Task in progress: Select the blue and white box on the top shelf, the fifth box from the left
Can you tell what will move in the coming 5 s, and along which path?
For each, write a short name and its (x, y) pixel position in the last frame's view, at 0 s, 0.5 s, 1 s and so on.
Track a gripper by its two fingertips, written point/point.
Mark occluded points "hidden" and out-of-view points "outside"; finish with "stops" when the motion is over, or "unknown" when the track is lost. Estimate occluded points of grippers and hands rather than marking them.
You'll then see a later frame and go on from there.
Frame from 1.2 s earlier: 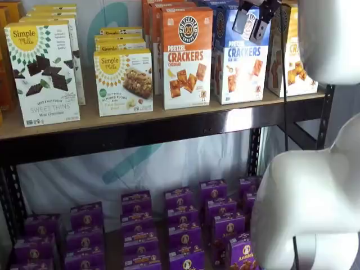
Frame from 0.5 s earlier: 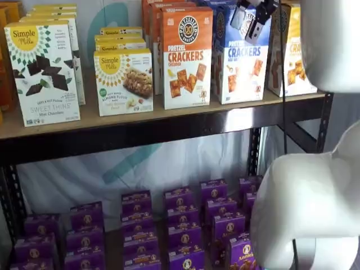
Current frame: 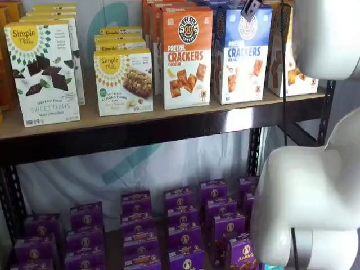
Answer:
blue and white pretzel crackers box: (242, 54) (242, 54) (242, 54) (242, 54) (242, 54) (243, 54) (244, 54) (244, 54) (246, 55) (252, 60) (260, 72)
black two-finger gripper: (239, 7)/(246, 19) (237, 8)/(241, 15) (239, 15)/(244, 21) (241, 20)/(246, 27) (243, 24)/(248, 30) (243, 26)/(249, 32) (244, 26)/(250, 31) (245, 26)/(250, 31) (246, 26)/(251, 31) (252, 30)/(257, 35) (259, 39)/(265, 46)

